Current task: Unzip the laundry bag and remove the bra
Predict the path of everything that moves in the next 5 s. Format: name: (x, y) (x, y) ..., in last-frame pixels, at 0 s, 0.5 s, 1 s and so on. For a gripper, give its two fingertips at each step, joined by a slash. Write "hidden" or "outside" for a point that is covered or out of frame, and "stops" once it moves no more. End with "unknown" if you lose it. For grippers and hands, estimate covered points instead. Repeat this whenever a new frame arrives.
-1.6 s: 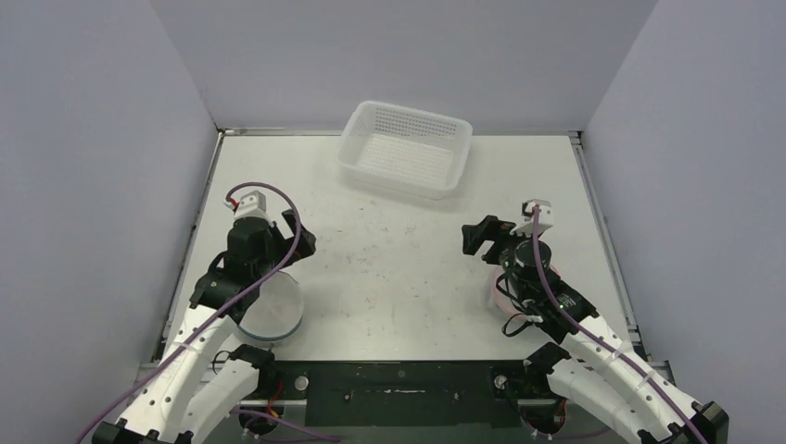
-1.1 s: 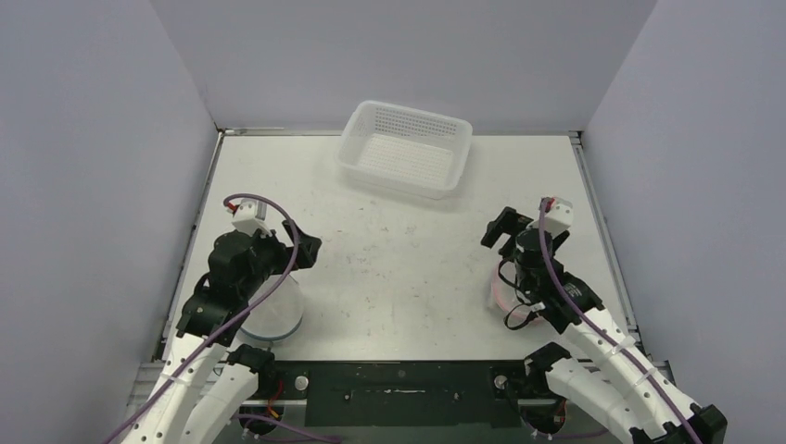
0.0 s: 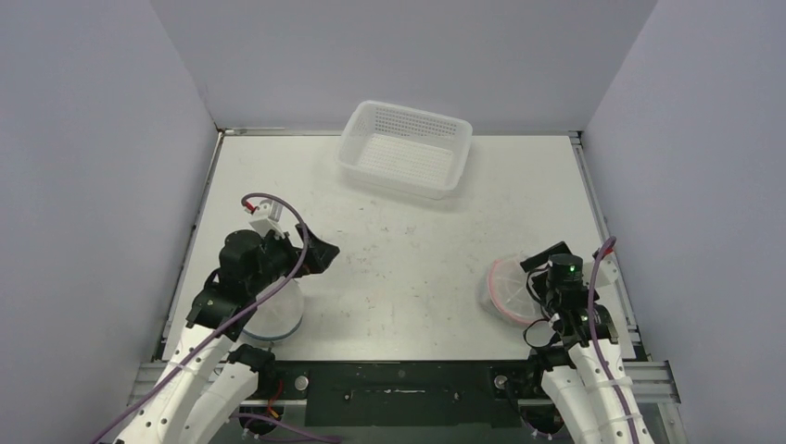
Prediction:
white mesh laundry bag with pink trim: (517, 289) (513, 291) (509, 292) (510, 291) (511, 291) (442, 272) (395, 267) (381, 277) (373, 283) (381, 282) (388, 281)
robot's left gripper: (308, 251)/(338, 248) (410, 274)/(441, 280) (462, 268)/(491, 261) (474, 281)/(496, 275) (491, 277)/(492, 277) (437, 259)/(438, 259) (382, 255)/(383, 255) (354, 275)/(357, 273) (334, 281)/(355, 270) (326, 282)/(351, 274) (312, 279)/(340, 271)
robot's right gripper: (529, 260)/(550, 292) (522, 257)/(547, 287) (516, 255)/(542, 283) (515, 254)/(542, 281) (514, 255)/(540, 281) (487, 222)/(515, 239) (433, 255)/(457, 261) (410, 275)/(433, 285) (405, 269)/(423, 279) (393, 273)/(407, 277) (402, 274)/(404, 275)

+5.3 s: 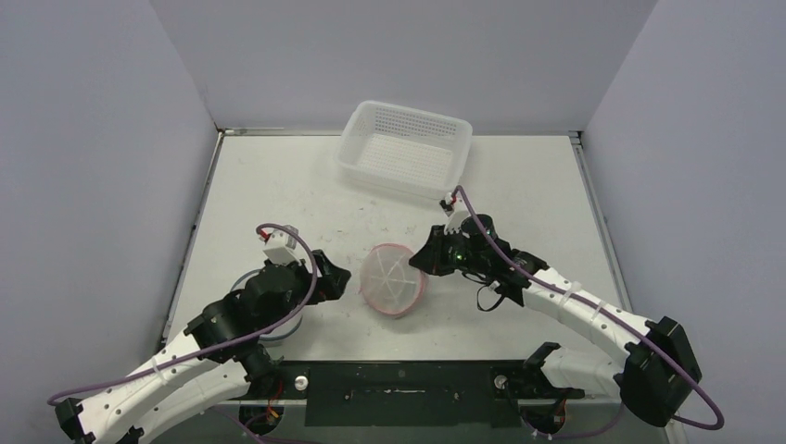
white mesh laundry bag with pink trim: (393, 281) (410, 277) (417, 276) (419, 275) (421, 275) (421, 275) (421, 275) (418, 272) stops
robot's left gripper: (317, 275)/(349, 272) (351, 270)/(382, 278) (348, 248)/(379, 252) (347, 247)/(378, 250) (343, 247)/(374, 249) (354, 239)/(384, 239) (386, 226)/(412, 227) (386, 259)/(408, 260) (383, 286)/(403, 287) (357, 276)/(381, 273) (367, 268)/(391, 265)
robot's right gripper: (411, 261)/(414, 261) (427, 274)/(451, 267) (444, 274)/(469, 275) (436, 277)/(457, 285) (431, 253)/(453, 263) (451, 246)/(472, 252) (444, 279)/(459, 289) (435, 265)/(451, 276) (424, 247)/(446, 255) (435, 237)/(462, 240) (443, 275)/(463, 283)

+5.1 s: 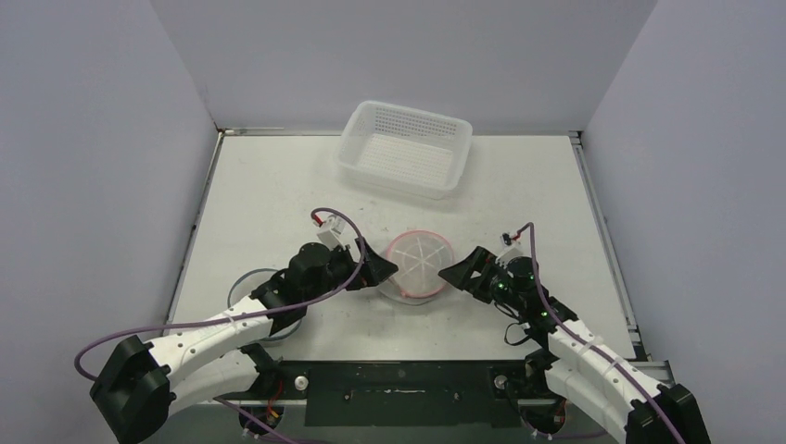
white mesh laundry bag with pink trim: (415, 267) (414, 267) (412, 267) (413, 271) (416, 272) (420, 275) (406, 278) (394, 278) (385, 272) (379, 276) (378, 281)
robot's left gripper: (373, 269)/(396, 266) (376, 276)/(398, 272) (371, 283)/(389, 277) (379, 288)/(397, 279) (387, 279)/(399, 268) (397, 270)/(399, 268) (389, 269)/(390, 268) (382, 269)/(383, 268) (373, 259)/(374, 257) (369, 265)/(371, 263) (368, 273)/(369, 271)
robot's right gripper: (440, 273)/(459, 282) (435, 272)/(441, 276) (433, 270)/(434, 271) (435, 276)/(436, 277) (439, 281)/(440, 282) (441, 282)/(442, 282) (444, 262)/(463, 266) (428, 270)/(462, 263) (393, 298)/(420, 286) (381, 291)/(399, 283) (372, 299)/(389, 287)

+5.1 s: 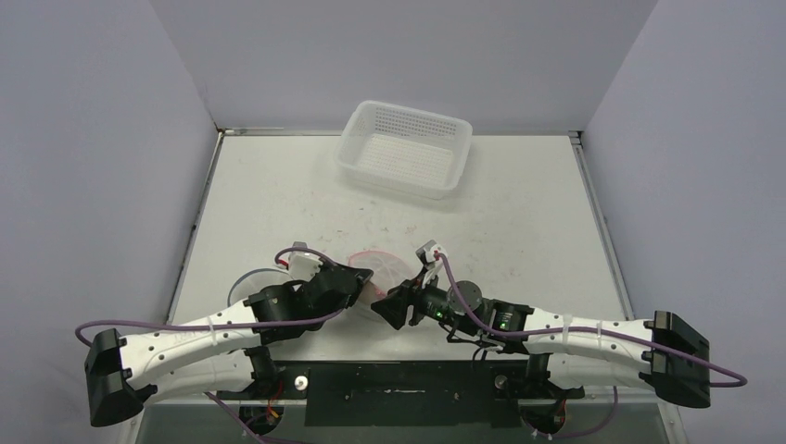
white mesh laundry bag with pink trim: (378, 282) (381, 286) (383, 286) (382, 279) (384, 278) (385, 280) (387, 283) (390, 283) (403, 278) (414, 280) (414, 283)
robot's left gripper: (368, 273)/(369, 271) (370, 275)/(371, 273) (371, 274)/(373, 272) (373, 273)/(374, 271) (375, 272)/(376, 270) (376, 271)/(377, 269) (378, 273)/(379, 271) (378, 273)/(379, 271) (390, 265)/(391, 264) (407, 254)/(419, 244) (385, 276)/(404, 263)
robot's right gripper: (373, 304)/(388, 291) (374, 306)/(389, 294) (374, 315)/(386, 302) (379, 297)/(392, 290) (381, 292)/(393, 287) (387, 285)/(393, 283) (390, 287)/(392, 286) (405, 291)/(408, 291) (420, 291)/(422, 290) (424, 289)/(427, 287) (416, 295)/(419, 293)

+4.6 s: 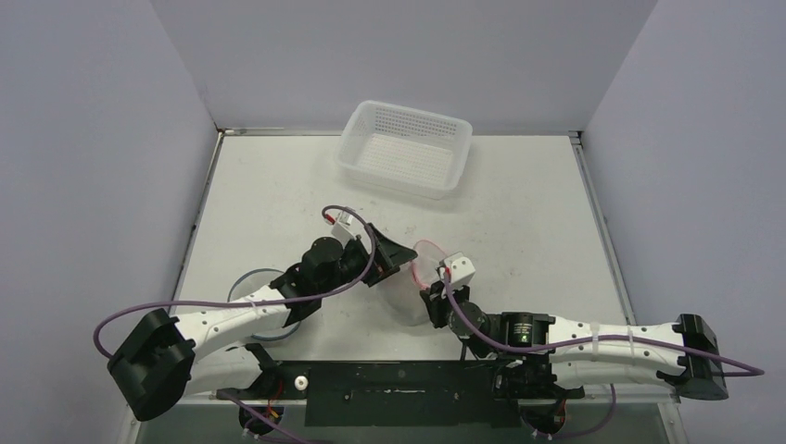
robot's left gripper: (399, 266)/(415, 252) (393, 285)/(415, 273) (386, 302)/(404, 288) (390, 293)/(396, 288) (390, 280)/(391, 279) (391, 273)/(392, 272) (387, 262)/(404, 253) (357, 288)/(380, 273) (378, 298)/(394, 288) (388, 285)/(390, 284) (388, 280)/(389, 279)
robot's right gripper: (422, 292)/(424, 290) (415, 295)/(418, 294) (406, 299)/(409, 297) (401, 303)/(404, 301) (413, 301)/(416, 300) (426, 299)/(429, 298) (412, 302)/(414, 301) (403, 305)/(405, 304) (396, 309)/(399, 307) (398, 307)/(401, 305) (418, 305)/(421, 303)

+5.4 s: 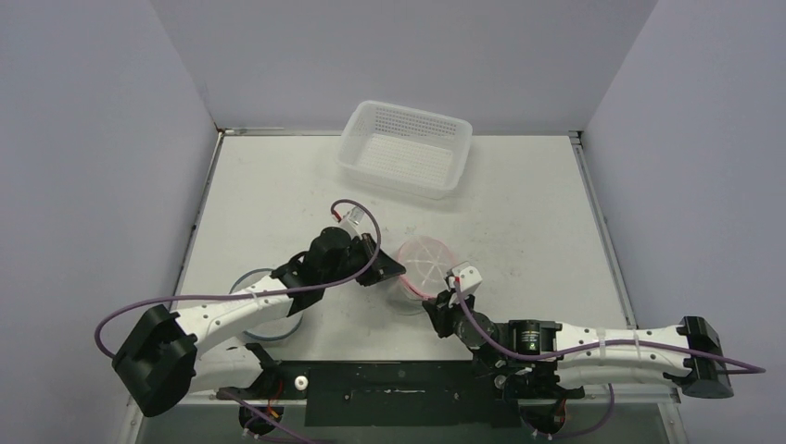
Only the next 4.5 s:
white mesh laundry bag with pink trim: (422, 274) (414, 275) (411, 277) (411, 277) (411, 276) (410, 275) (408, 276) stops
robot's left gripper: (402, 268)/(404, 267) (374, 270)/(399, 259) (365, 300)/(390, 287) (385, 293)/(391, 288) (388, 286)/(390, 285) (384, 276)/(386, 275) (380, 265)/(391, 259) (354, 292)/(376, 277) (377, 298)/(386, 292) (381, 286)/(382, 285)
robot's right gripper: (424, 302)/(426, 301) (407, 307)/(410, 305) (394, 310)/(397, 308) (392, 310)/(395, 308) (402, 306)/(405, 304) (423, 304)/(425, 302) (407, 308)/(409, 307) (391, 308)/(394, 306) (386, 310)/(389, 308) (397, 304)/(399, 302)

